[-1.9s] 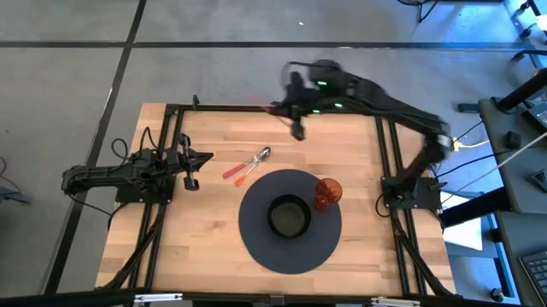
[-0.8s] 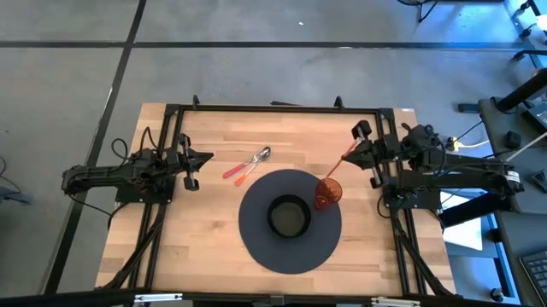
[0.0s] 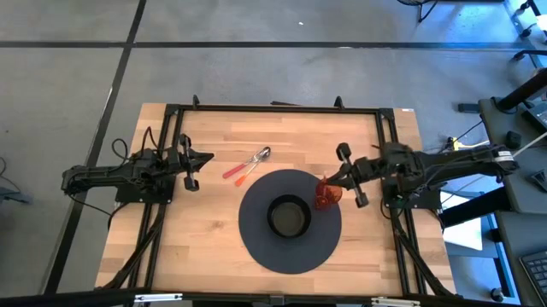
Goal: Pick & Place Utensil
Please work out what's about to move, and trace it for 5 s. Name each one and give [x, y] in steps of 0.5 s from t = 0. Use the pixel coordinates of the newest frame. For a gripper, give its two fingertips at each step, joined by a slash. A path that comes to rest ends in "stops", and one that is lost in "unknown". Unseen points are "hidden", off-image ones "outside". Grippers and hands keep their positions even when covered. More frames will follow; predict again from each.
robot's left gripper: [214, 155]/[214, 155] [214, 155]/[214, 155] [214, 155]/[214, 155] [214, 155]/[214, 155] [214, 155]/[214, 155] [214, 154]/[214, 154] [214, 153]/[214, 153] [214, 152]/[214, 153] [214, 153]/[214, 153] [214, 153]/[214, 153] [213, 144]/[213, 144]
robot's right gripper: [325, 181]/[325, 181] [320, 186]/[320, 186] [320, 187]/[320, 187] [320, 189]/[320, 187] [324, 195]/[320, 185] [345, 186]/[343, 180] [353, 178]/[353, 178] stops

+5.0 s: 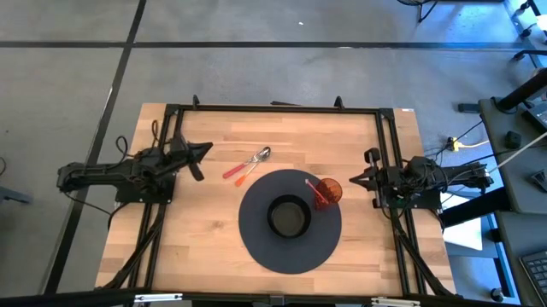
pink-handled fork: [244, 165] [244, 165] [244, 165] [244, 165] [244, 165] [242, 163] [242, 156] [242, 148] [235, 144] [222, 151] [220, 160]
robot's left gripper: [213, 144]/[213, 144] [232, 142]/[232, 142] [240, 158]/[240, 158] [241, 160]/[243, 169] [240, 159]/[242, 168] [238, 160]/[240, 169] [239, 163]/[239, 166] [239, 150]/[240, 151] [234, 146]/[235, 148] [221, 158]/[221, 160] [222, 163]/[222, 165]

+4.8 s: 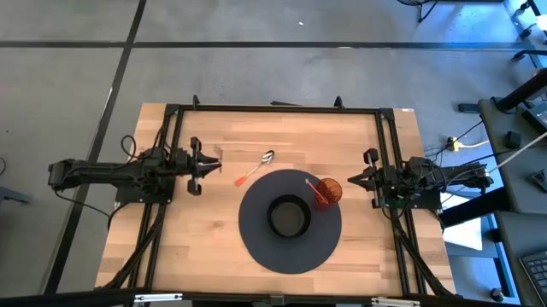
pink-handled fork: [220, 159] [220, 160] [221, 160] [221, 160] [221, 160] [224, 162] [243, 167] [260, 195] [273, 205] [277, 202] [279, 203]
robot's left gripper: [222, 161]/[222, 164] [222, 163]/[222, 165] [222, 163]/[222, 165] [223, 163]/[223, 165] [223, 163]/[223, 165] [224, 166]/[223, 169] [243, 166]/[244, 169] [260, 194]/[260, 197] [276, 205]/[275, 207] [277, 200]/[276, 201] [278, 199]/[277, 199]

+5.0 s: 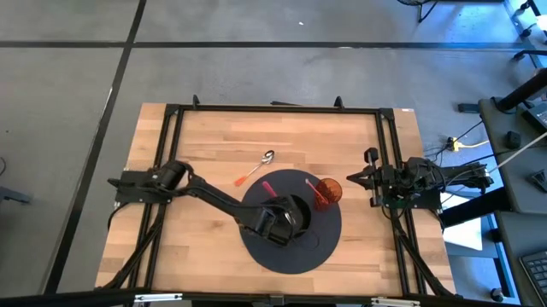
robot's left gripper: [278, 199]/[277, 199] [279, 198]/[277, 199] [277, 203]/[275, 204] [277, 204]/[274, 204] [278, 204]/[274, 204] [277, 206]/[274, 206] [279, 204]/[273, 205] [266, 190]/[265, 192] [251, 170]/[251, 170] [212, 149]/[212, 150] [211, 155]/[211, 155]

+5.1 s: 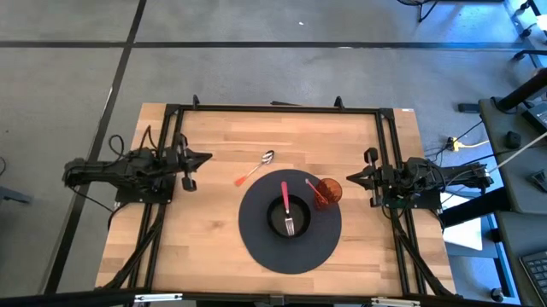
robot's left gripper: [212, 155]/[212, 155] [214, 156]/[214, 156] [214, 155]/[214, 156] [214, 155]/[214, 155] [214, 157]/[214, 157] [214, 156]/[214, 156] [214, 154]/[214, 155] [214, 154]/[214, 154] [213, 153]/[213, 153] [213, 154]/[213, 154] [231, 146]/[231, 147]

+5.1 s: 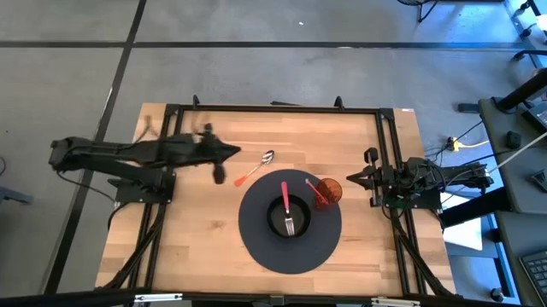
robot's left gripper: [240, 148]/[240, 148] [260, 159]/[260, 160] [250, 164]/[253, 174] [247, 163]/[251, 173] [247, 161]/[249, 170] [243, 163]/[244, 168] [248, 163]/[248, 163] [250, 158]/[250, 158] [255, 167]/[255, 168] [261, 164]/[262, 171] [258, 166]/[259, 173]

